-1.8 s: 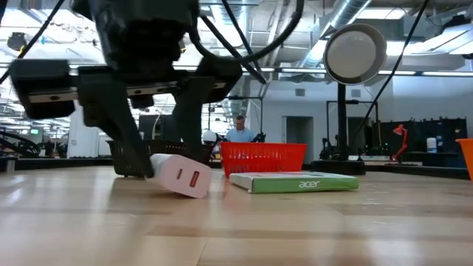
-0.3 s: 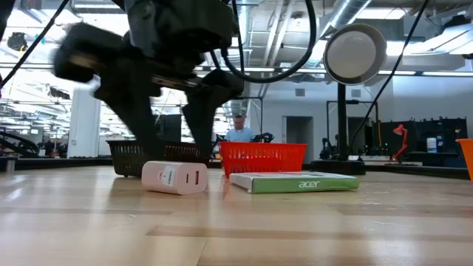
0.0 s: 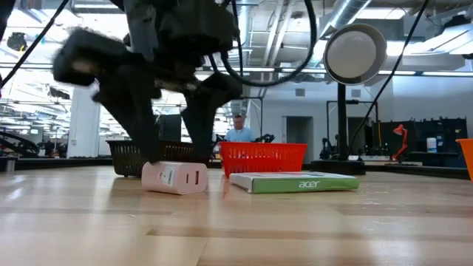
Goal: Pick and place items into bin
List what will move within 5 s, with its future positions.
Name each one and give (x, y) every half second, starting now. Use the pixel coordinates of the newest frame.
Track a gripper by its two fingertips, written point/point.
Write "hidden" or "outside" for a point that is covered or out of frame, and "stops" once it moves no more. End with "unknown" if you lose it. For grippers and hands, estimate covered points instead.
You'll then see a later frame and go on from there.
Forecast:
pink USB charger: (174, 177) (175, 177) (232, 131) (249, 144) (266, 157) hidden hidden hidden hidden hidden hidden
robot's left gripper: (202, 160)/(154, 164) (193, 192)/(146, 199) (237, 138)/(215, 145) (288, 106)/(285, 110) (281, 148)/(279, 153) (276, 159)/(273, 166) (262, 87)/(258, 91) outside outside (138, 17)/outside (191, 65)/(185, 48)

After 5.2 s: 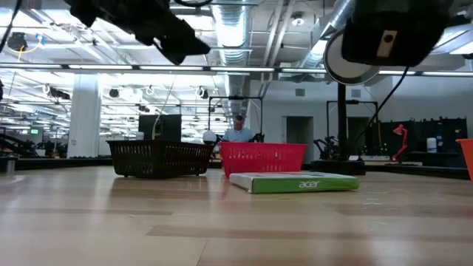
green and white Acer box: (293, 182) (293, 182) (293, 182) (293, 182) (296, 181) (296, 180) (288, 180) (279, 180) (245, 169) (288, 129) (330, 88)
robot's left gripper: (209, 49)/(194, 34) (217, 68)/(208, 58) (233, 94)/(233, 94) (249, 129)/(249, 129) (252, 174)/(252, 174) (243, 188)/(243, 188) (232, 192)/(232, 192) (226, 195)/(226, 195) (218, 182)/(218, 182) (214, 187)/(214, 187) (213, 124)/(213, 124)
robot's right gripper: outside/(426, 3) (341, 35)/(343, 55) (341, 48)/(346, 69) (342, 142)/(357, 144) (321, 133)/(338, 144) (320, 159)/(339, 174) (327, 165)/(348, 183) (306, 172)/(328, 191) (277, 150)/(292, 168) (252, 119)/(259, 131) (263, 102)/(265, 106)

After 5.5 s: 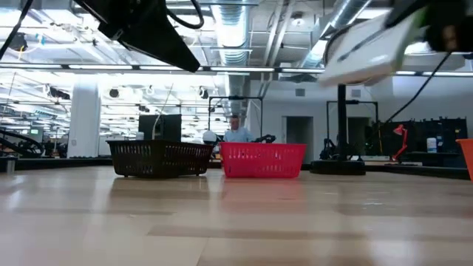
green and white Acer box: (372, 48) (464, 95) (472, 92) hidden hidden hidden (446, 127) (399, 132) (407, 133) (415, 149) (423, 168)
orange plastic basket: (469, 157) (469, 157) hidden hidden hidden hidden (441, 164) (422, 163) stops
robot's left gripper: (198, 70)/(198, 70) (201, 73)/(201, 73) (205, 81)/(205, 81) (209, 87)/(209, 87) (208, 88)/(208, 88) (208, 88)/(208, 88) (211, 91)/(211, 91) (212, 93)/(212, 93) (209, 96)/(209, 96) (208, 97)/(208, 97) (198, 72)/(198, 72)
robot's right gripper: (382, 33)/(384, 38) outside outside outside outside outside outside (401, 116)/(409, 118) (399, 113)/(417, 116) (460, 99)/outside (403, 30)/(413, 43)

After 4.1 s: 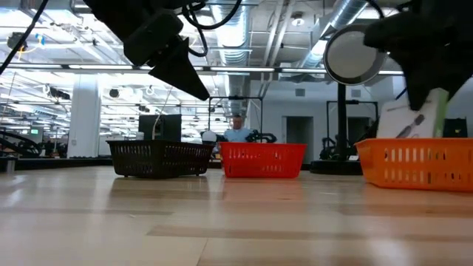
green and white Acer box: (409, 133) (417, 153) (423, 168) stops
robot's left gripper: (207, 98)/(207, 98) (208, 97)/(208, 97) (184, 53)/(184, 53) (104, 16)/(104, 16) outside outside outside outside (103, 20)/(103, 20) (109, 41)/(109, 41) (104, 65)/(104, 65)
robot's right gripper: (414, 111)/(433, 114) (445, 90)/(465, 98) outside/(410, 12) outside (404, 32)/(400, 47) outside outside/(404, 1) (380, 39)/(375, 49) (374, 54)/(371, 62) stops

